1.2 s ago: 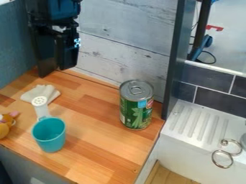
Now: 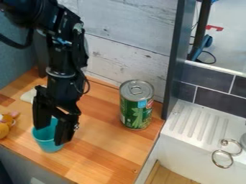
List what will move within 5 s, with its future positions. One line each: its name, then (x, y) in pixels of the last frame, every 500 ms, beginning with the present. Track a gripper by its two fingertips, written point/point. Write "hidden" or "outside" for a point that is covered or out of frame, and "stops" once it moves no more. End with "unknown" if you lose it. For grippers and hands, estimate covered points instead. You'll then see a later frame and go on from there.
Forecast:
teal plastic cup: (49, 134) (49, 134) (49, 134) (49, 135) (44, 121) (36, 103) (16, 87) (0, 77) (1, 84) (2, 89) (3, 92)
black robot gripper: (42, 128)/(61, 144) (41, 133)/(60, 149) (44, 136)/(62, 152) (47, 142)/(58, 154) (44, 126)/(53, 137) (37, 107)/(44, 117) (17, 94)/(20, 102) (0, 85)/(2, 92) (2, 89)/(7, 96) (4, 93)/(12, 100) (2, 93)/(16, 104)

